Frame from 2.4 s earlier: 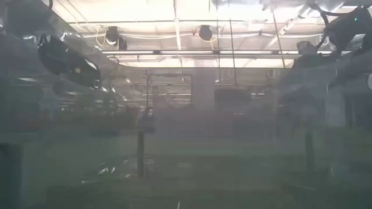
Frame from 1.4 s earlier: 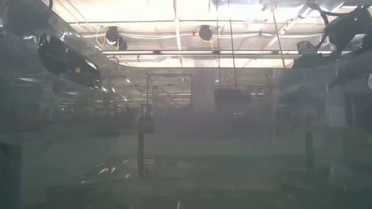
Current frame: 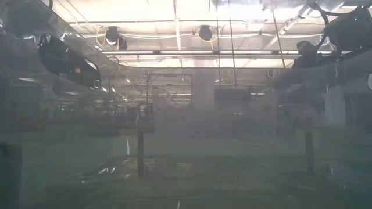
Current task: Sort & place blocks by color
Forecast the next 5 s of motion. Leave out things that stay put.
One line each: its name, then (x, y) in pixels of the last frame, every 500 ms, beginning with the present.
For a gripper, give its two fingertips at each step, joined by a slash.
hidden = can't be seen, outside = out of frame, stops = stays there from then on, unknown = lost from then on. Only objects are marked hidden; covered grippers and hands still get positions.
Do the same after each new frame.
robot's right gripper: (274, 92)/(279, 103) (270, 83)/(275, 95) (265, 48)/(267, 62) (259, 35)/(262, 45) (266, 66)/(273, 68) (273, 98)/(282, 99) (278, 113)/(289, 113) (280, 123)/(289, 123) (268, 113)/(273, 115) (222, 71)/(225, 76) (209, 77)/(212, 82)

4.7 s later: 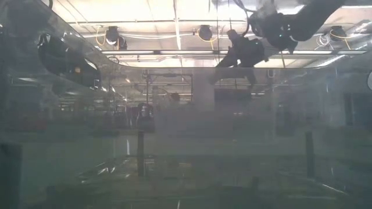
robot's left gripper: (100, 83)/(105, 77) (100, 83)/(105, 80) (102, 78)/(106, 74) (101, 44)/(103, 33) (101, 39)/(101, 26) (98, 39)/(98, 25) (110, 39)/(113, 28) (123, 62)/(128, 59) (123, 100)/(124, 102) (115, 123)/(109, 126) (109, 133)/(104, 137)
robot's right gripper: (215, 71)/(218, 76) (206, 81)/(210, 89) (203, 72)/(208, 82) (203, 62)/(207, 72) (201, 57)/(205, 69) (201, 57)/(205, 69) (205, 53)/(209, 63) (209, 56)/(214, 65) (214, 74)/(220, 81) (216, 80)/(222, 85) (217, 80)/(222, 85)

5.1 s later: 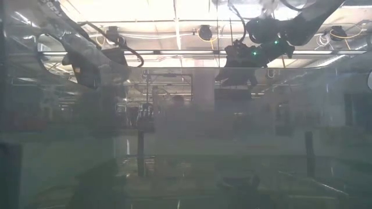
dark block: hidden hidden (149, 63) (160, 44) (165, 29) (168, 18) (170, 10) (173, 8) (174, 9) (184, 28) (195, 51)
robot's left gripper: (108, 134)/(104, 137) (109, 132)/(109, 133) (147, 74)/(150, 72) (161, 38)/(164, 34) (165, 31)/(167, 25) (164, 16)/(164, 9) (166, 11)/(166, 4) (168, 10)/(168, 3) (167, 12)/(168, 5) (165, 19)/(166, 7) (161, 24)/(162, 13)
robot's right gripper: (217, 80)/(222, 85) (216, 79)/(222, 85) (216, 78)/(222, 85) (203, 47)/(209, 55) (195, 26)/(201, 36) (190, 7)/(197, 15) (165, 6)/(175, 11) (163, 10)/(172, 13) (167, 12)/(171, 13) (178, 17)/(180, 17) (204, 50)/(206, 50)

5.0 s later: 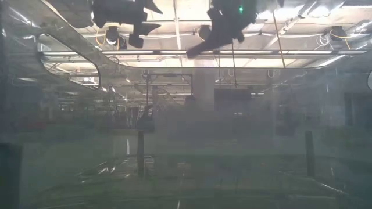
dark block: (195, 51) (198, 63) (202, 90) (205, 115) (209, 139) stops
robot's left gripper: (161, 24)/(162, 13) (159, 41)/(164, 33) (156, 78)/(163, 71) (118, 105)/(126, 101) (68, 112)/(80, 110) (57, 111)/(69, 112) (54, 122)/(66, 124) (51, 127)/(63, 130) (50, 127)/(63, 130) (47, 126)/(62, 128) (50, 125)/(65, 127)
robot's right gripper: (204, 50)/(206, 50) (214, 58)/(215, 60) (226, 74)/(227, 78) (225, 72)/(228, 87) (225, 71)/(228, 89) (225, 71)/(227, 88) (225, 71)/(227, 88) (222, 67)/(224, 85) stops

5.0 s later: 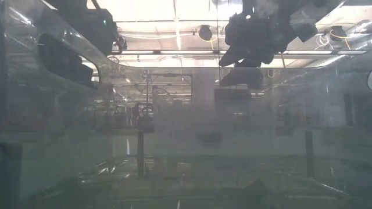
green block: hidden hidden hidden hidden hidden (162, 30) (183, 4) hidden hidden hidden hidden
robot's left gripper: (50, 125)/(65, 127) (43, 125)/(65, 129) (47, 128)/(66, 130) (55, 128)/(67, 129) (98, 94)/(108, 91) (167, 32)/(172, 23) (176, 10)/outside (186, 8)/outside (191, 8)/outside (190, 9)/outside (184, 31)/(192, 11)
robot's right gripper: (222, 66)/(223, 84) (222, 66)/(223, 84) (222, 66)/(223, 84) (222, 66)/(223, 84) (206, 47)/(207, 66) outside/(189, 8) outside/(191, 3) outside/(190, 4) outside/(190, 4) (215, 13)/(214, 22) outside

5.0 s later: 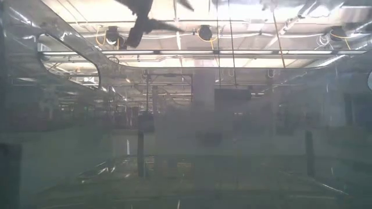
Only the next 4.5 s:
purple block: hidden hidden hidden hidden hidden hidden (174, 8) (185, 2) (187, 1) hidden
robot's left gripper: (184, 31)/(192, 11) (124, 69)/(140, 49) outside outside outside (89, 50)/(99, 41) (173, 15)/(178, 5) (185, 7)/outside (185, 5)/outside (184, 2)/outside
robot's right gripper: outside outside outside outside outside outside outside outside outside/(208, 3) outside

